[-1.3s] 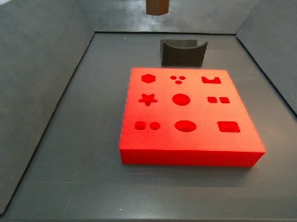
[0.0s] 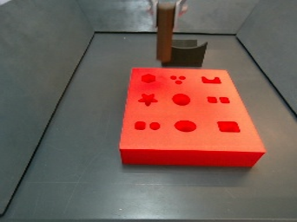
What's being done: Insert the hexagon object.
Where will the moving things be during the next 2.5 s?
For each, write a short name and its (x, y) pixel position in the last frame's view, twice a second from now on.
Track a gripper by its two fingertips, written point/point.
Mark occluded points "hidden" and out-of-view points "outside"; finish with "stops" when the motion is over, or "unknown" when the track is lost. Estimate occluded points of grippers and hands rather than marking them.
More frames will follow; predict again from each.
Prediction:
brown hexagonal peg: (165, 32) (154, 46) (147, 54) (145, 61) (143, 70) (142, 76)
robot gripper: (155, 26)/(175, 28) (144, 42)/(164, 43) (136, 50)/(156, 51) (135, 58)/(154, 59) (133, 67)/(152, 68) (132, 72)/(150, 73)

